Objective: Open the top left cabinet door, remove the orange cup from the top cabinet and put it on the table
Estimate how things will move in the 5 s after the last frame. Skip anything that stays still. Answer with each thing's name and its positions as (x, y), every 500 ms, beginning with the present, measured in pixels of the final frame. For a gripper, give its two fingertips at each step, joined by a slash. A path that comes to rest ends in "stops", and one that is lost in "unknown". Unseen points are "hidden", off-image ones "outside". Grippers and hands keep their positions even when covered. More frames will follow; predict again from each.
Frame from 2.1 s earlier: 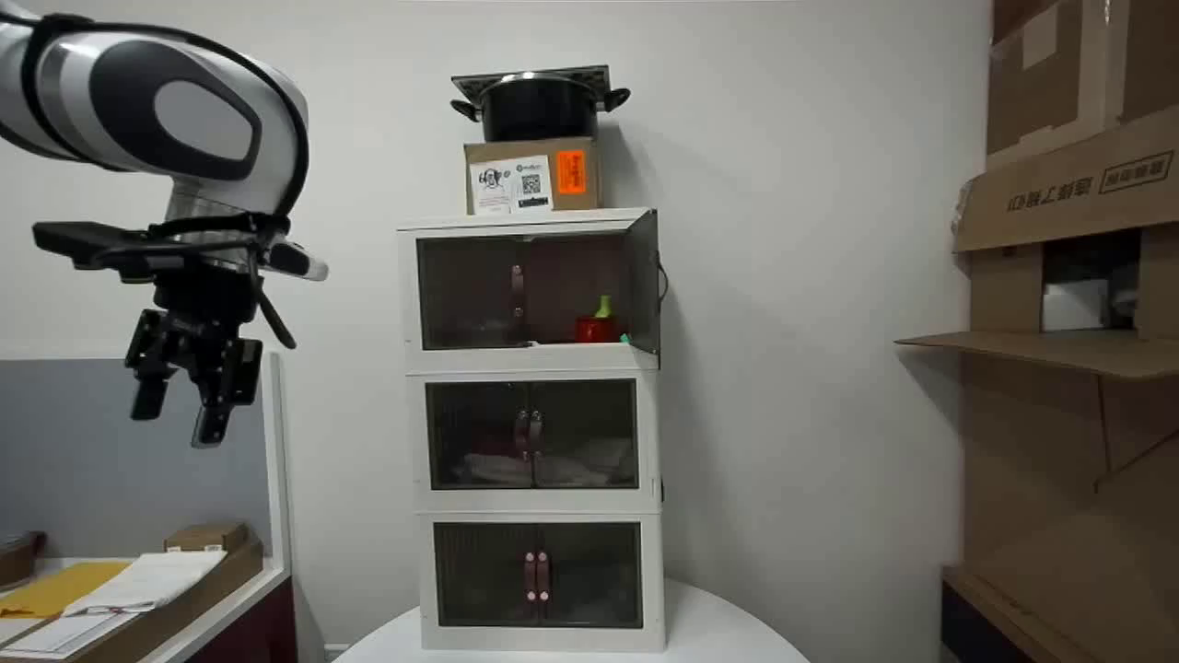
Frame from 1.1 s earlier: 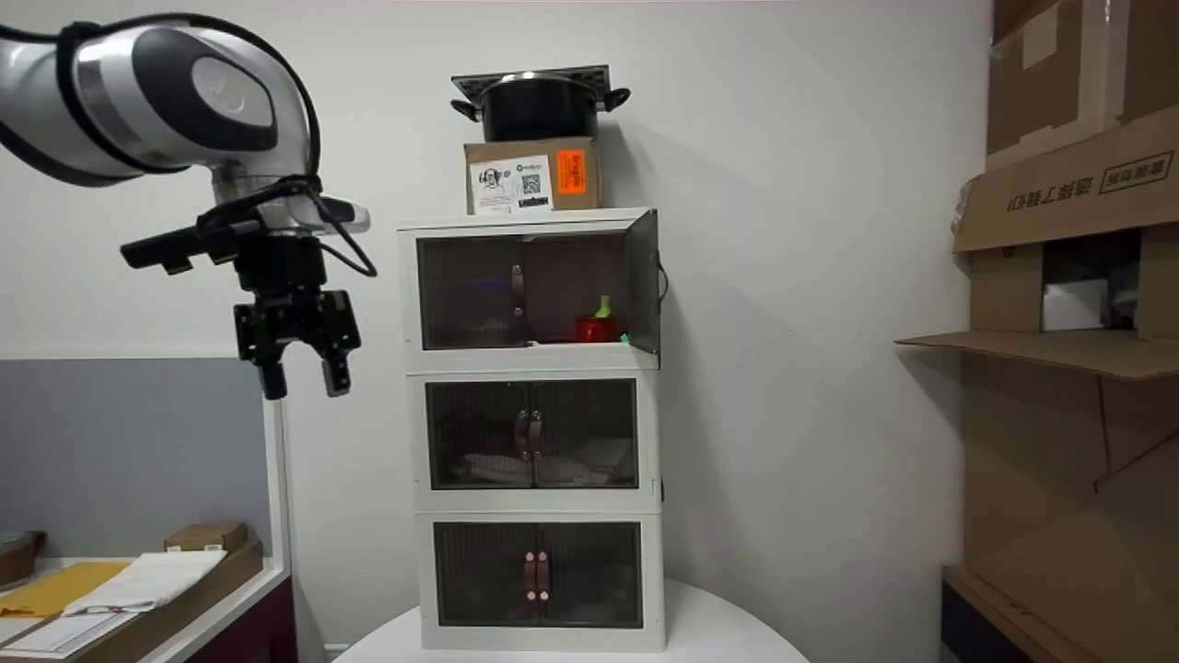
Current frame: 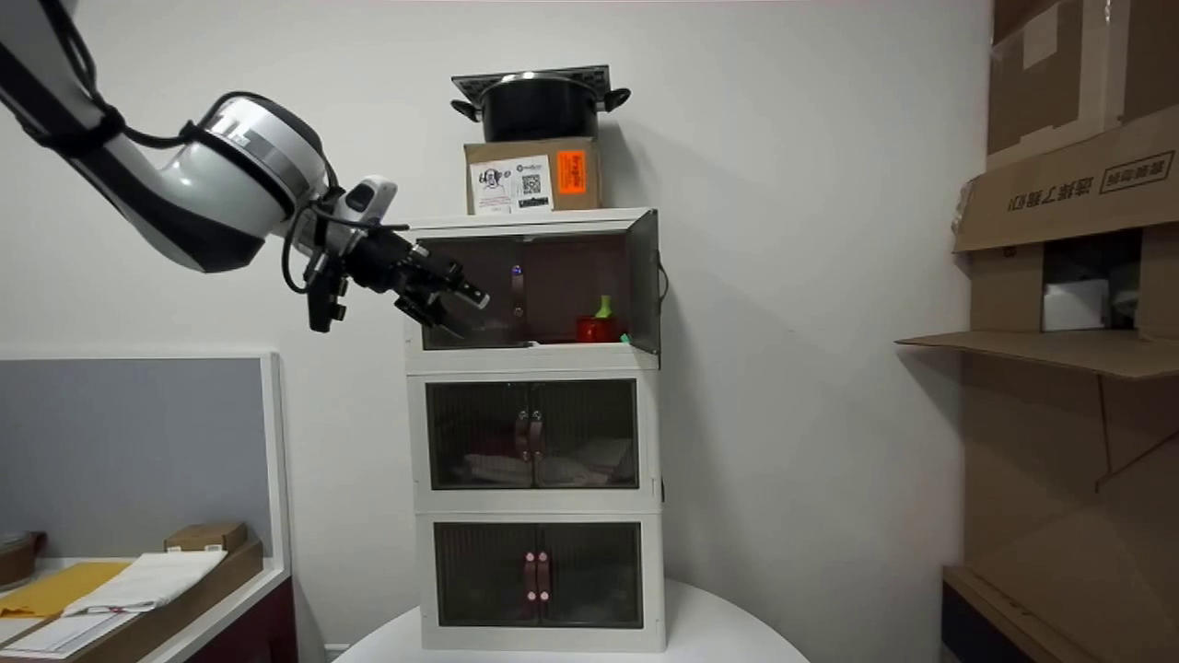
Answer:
gripper: (487, 304)/(470, 331) (497, 286)/(483, 311) (516, 272)/(501, 295) (510, 272)/(494, 290) (518, 276)/(500, 291) (532, 278)/(514, 293) (537, 281)/(518, 295) (533, 284)/(512, 297) (537, 287)/(516, 299) stops

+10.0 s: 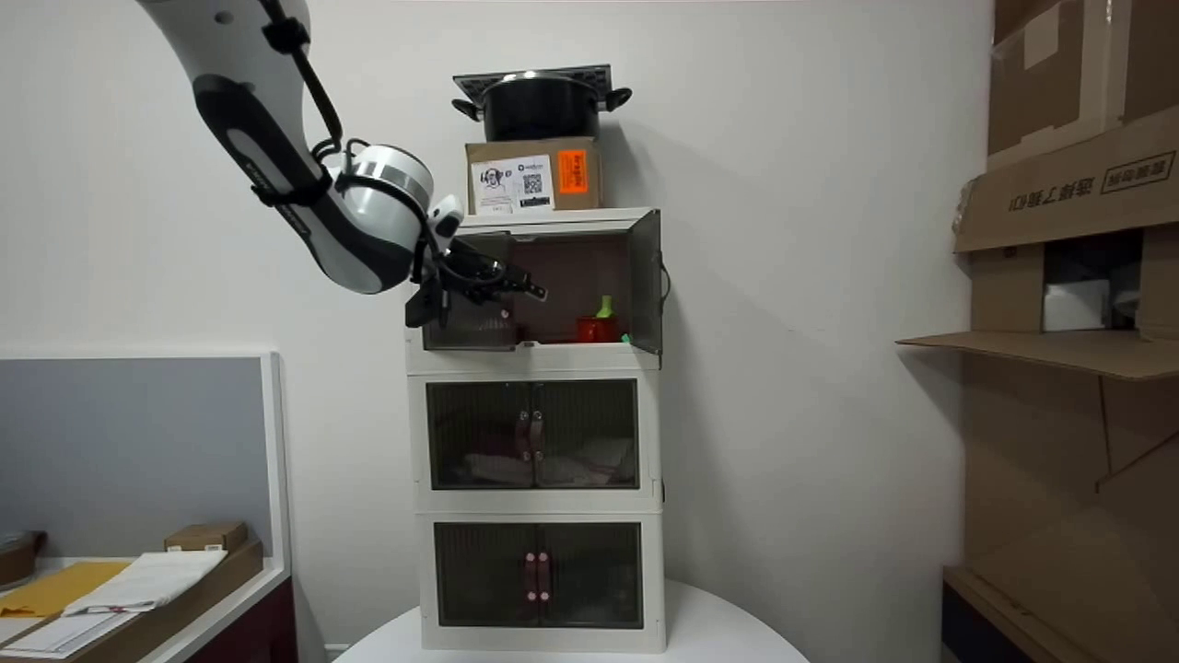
gripper: (544, 297)/(517, 307) (536, 297)/(509, 307) (530, 296)/(504, 306) (521, 291)/(494, 301) (493, 295)/(463, 302) (449, 295)/(411, 296) (421, 255)/(380, 269) (438, 143)/(385, 173) (473, 143)/(409, 165) (507, 203)/(449, 219) (497, 222)/(444, 237)

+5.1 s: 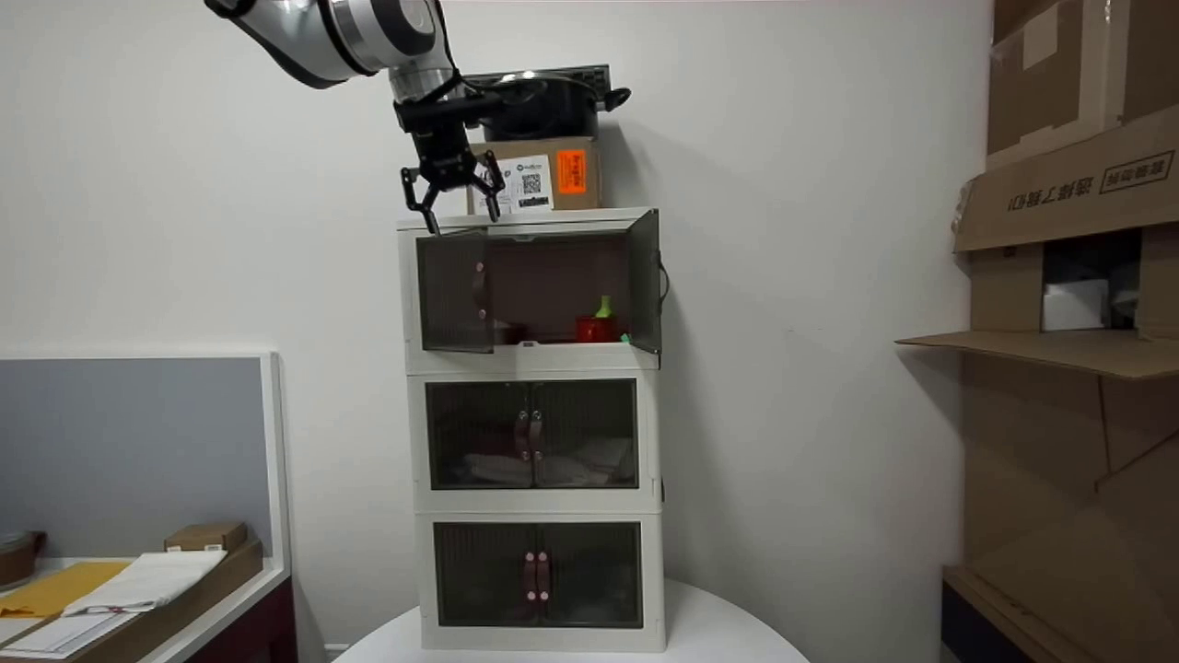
translucent cabinet door with brown handle: (455, 291) (453, 291) (448, 291) (429, 291) (410, 291) (388, 293) stops
gripper: (496, 223)/(443, 237) (496, 230)/(446, 245) (464, 242)/(413, 253) (437, 238)/(383, 245) (417, 236)/(365, 239) (403, 242)/(351, 242) (398, 236)/(347, 236) (395, 174)/(344, 172) (461, 144)/(410, 140) (546, 205)/(493, 204) (558, 273)/(506, 277)

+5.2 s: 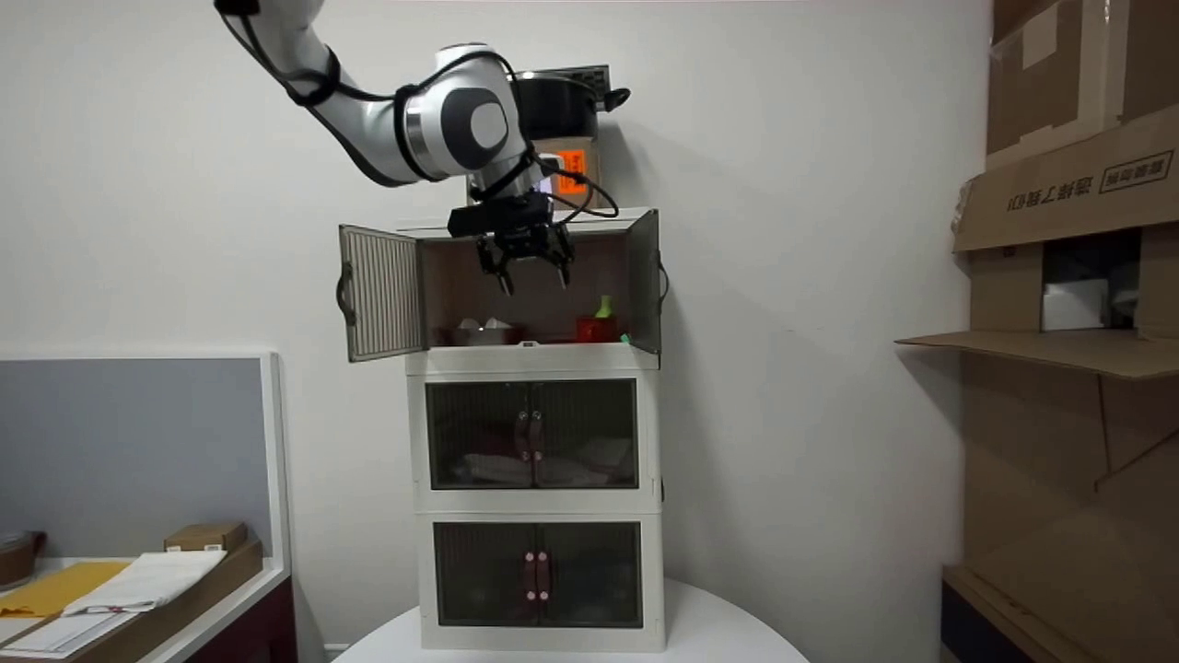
gripper: (564, 287)/(514, 294) (579, 306)/(532, 315) (581, 312)/(535, 318) (585, 317)/(540, 323) (592, 321)/(547, 326) (599, 318)/(556, 323) (602, 322)/(560, 327) (599, 332)/(570, 335) (590, 335)/(583, 336) (589, 334)/(583, 335) (587, 323)/(580, 323)

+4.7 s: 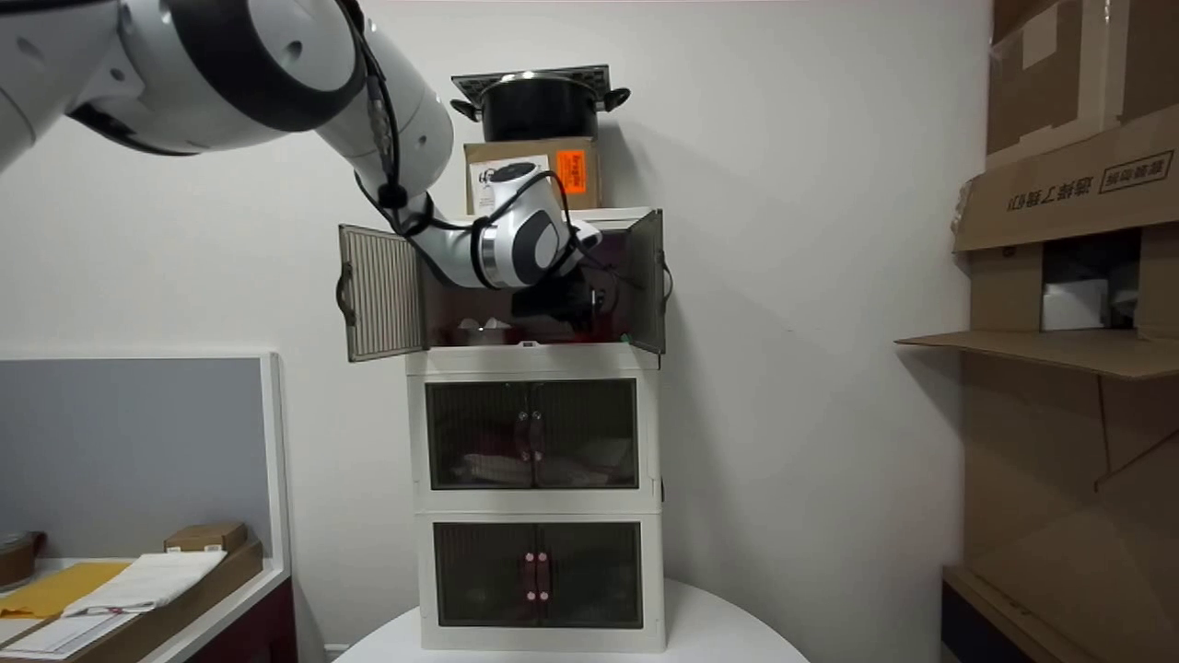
orange cup: (597, 333) (600, 327) (602, 320) (597, 311) (577, 325) (571, 339) (573, 391) (576, 435) (607, 540) hidden hidden
green toy vegetable: hidden hidden hidden hidden hidden hidden (564, 371) (565, 415) (599, 515) (618, 635) hidden
gripper: (589, 332)/(583, 333) (587, 321)/(581, 321) (599, 315)/(592, 315) (590, 300)/(583, 301) (563, 325)/(557, 326) (554, 334)/(548, 335) (552, 401)/(547, 400) (549, 439)/(545, 438) (582, 537)/(578, 535) outside outside

